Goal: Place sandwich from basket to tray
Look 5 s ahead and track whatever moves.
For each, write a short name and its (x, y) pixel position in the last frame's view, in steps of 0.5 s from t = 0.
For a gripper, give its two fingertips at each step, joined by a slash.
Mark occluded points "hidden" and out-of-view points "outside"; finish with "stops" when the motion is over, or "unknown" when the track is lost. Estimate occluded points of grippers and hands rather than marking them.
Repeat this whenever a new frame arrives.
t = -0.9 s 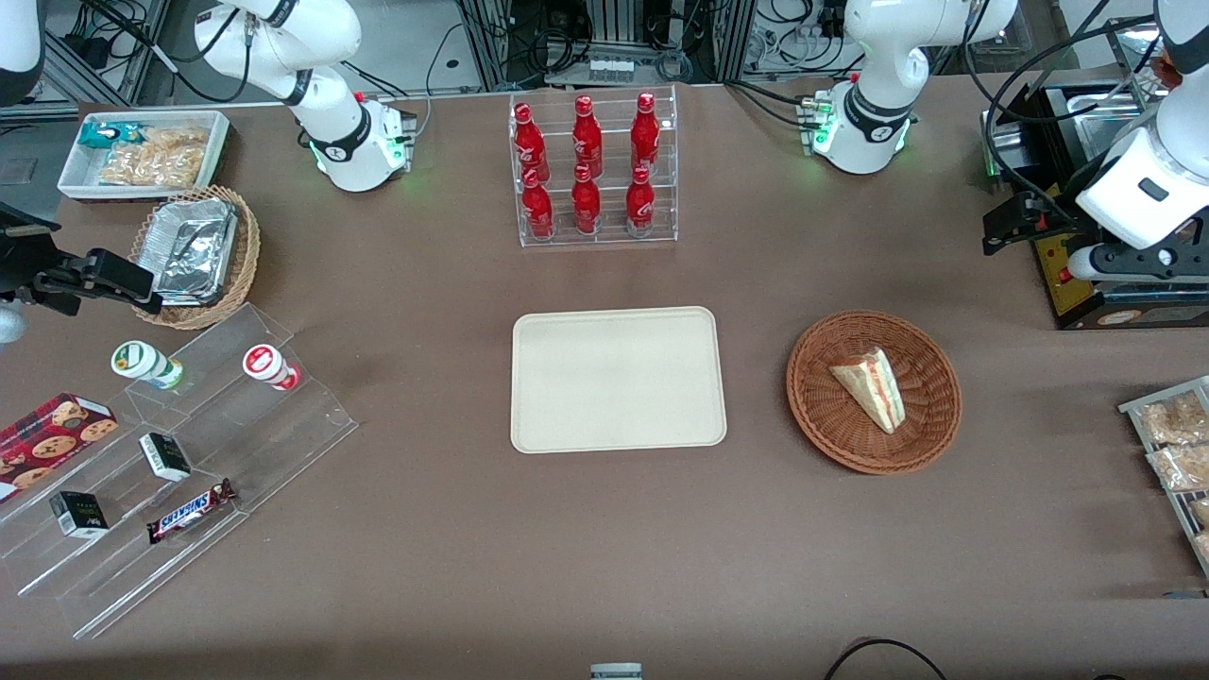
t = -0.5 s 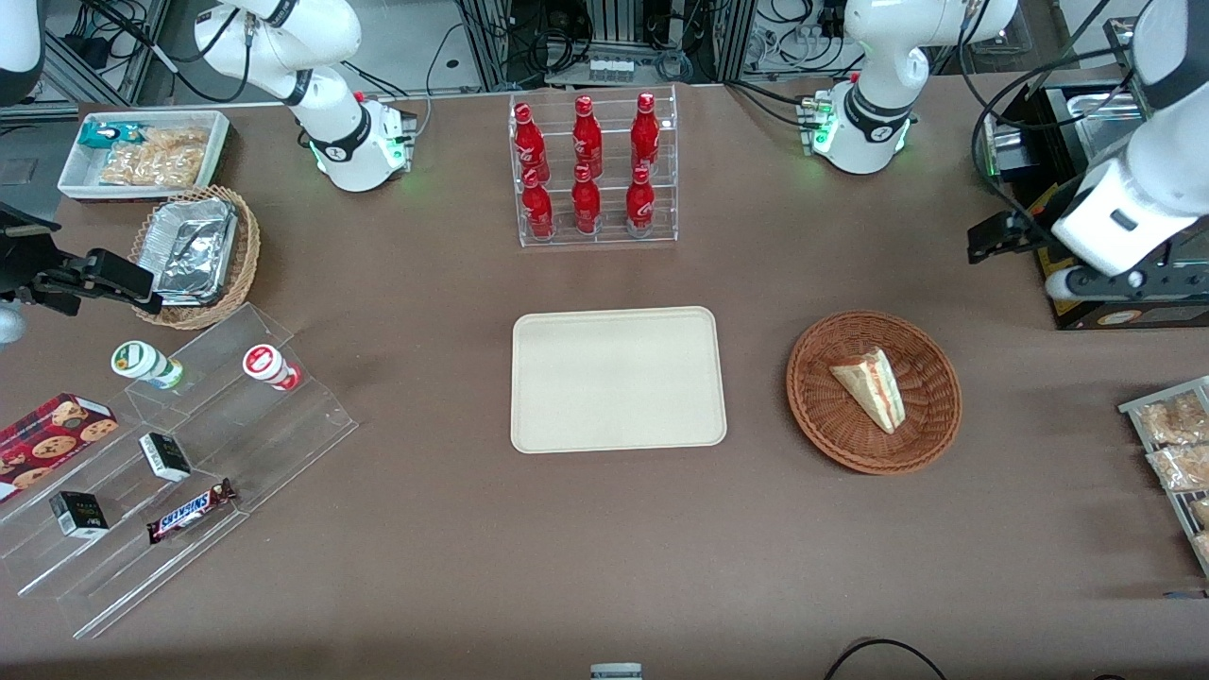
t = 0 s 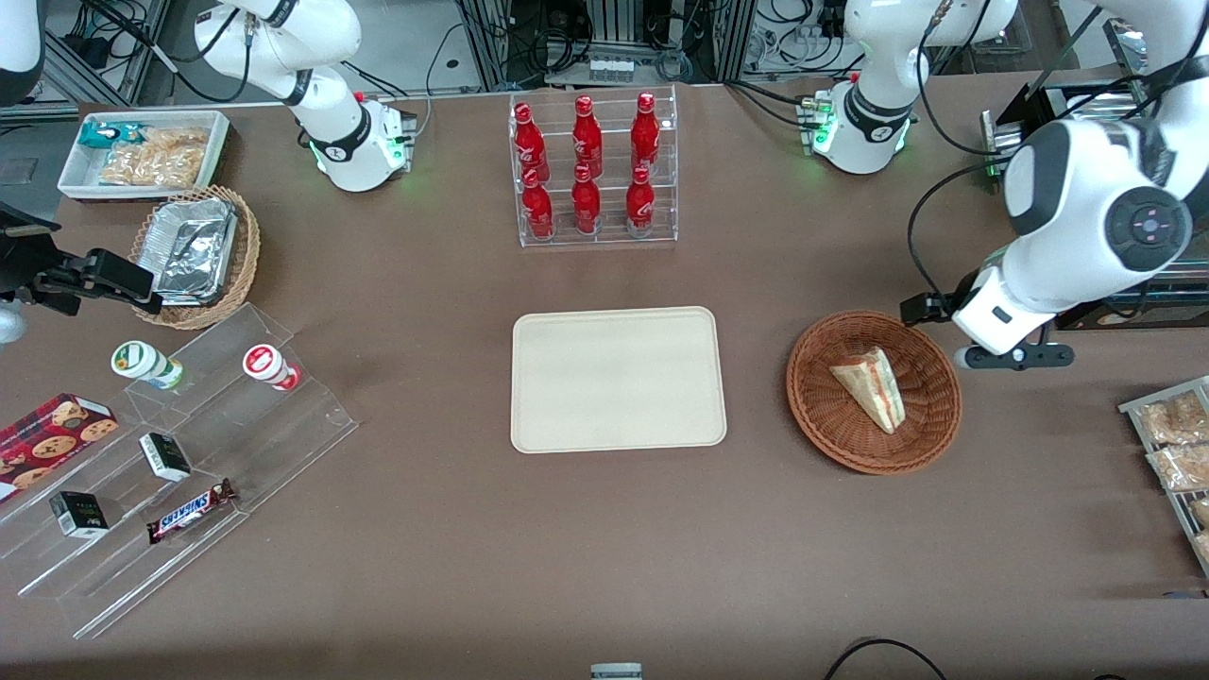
wrapped triangular sandwich: (871, 387) (871, 387) (871, 387) (871, 388) (872, 398) (803, 403) (689, 396) (629, 387) stops
gripper: (910, 320)/(970, 318) (868, 352)/(916, 331) (857, 373)/(895, 344) (854, 385)/(875, 365) (870, 382)/(879, 377) (803, 378)/(812, 377) (685, 373)/(694, 372) (622, 364)/(630, 363) (608, 372)/(634, 368) (627, 385)/(680, 372) (722, 383)/(778, 368)

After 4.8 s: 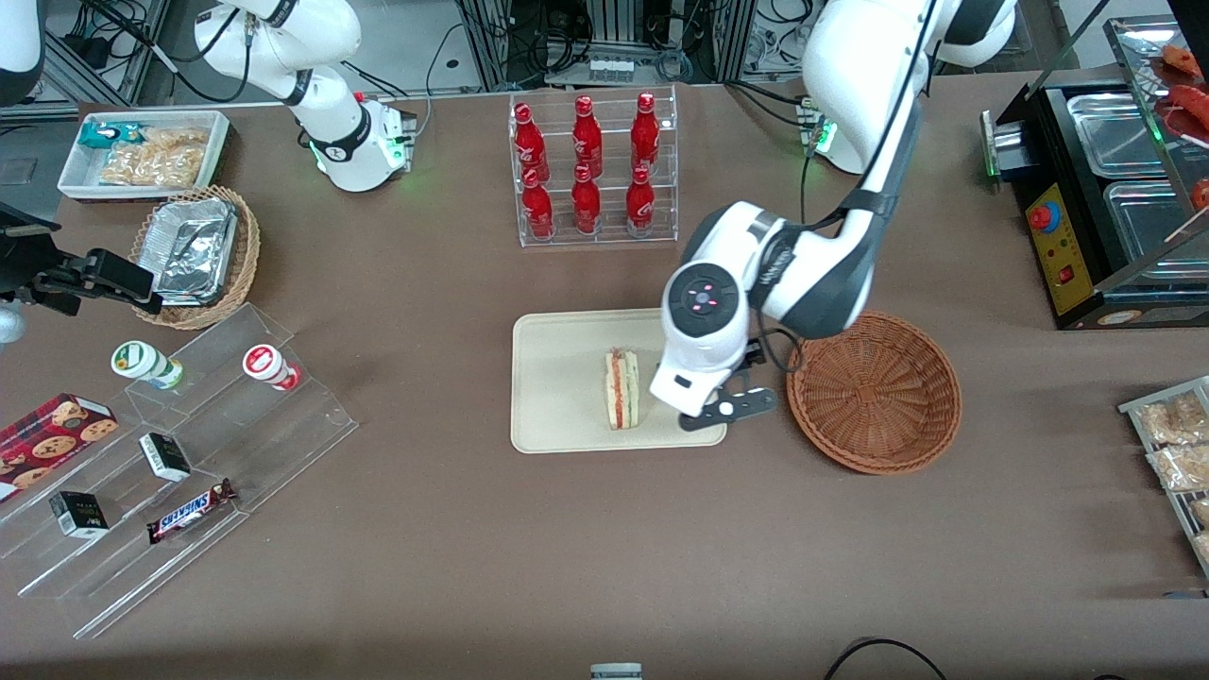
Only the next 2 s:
gripper: (685, 384)/(741, 368) (776, 379)/(836, 367) (855, 331)/(921, 327) (958, 295)/(1030, 298) unknown

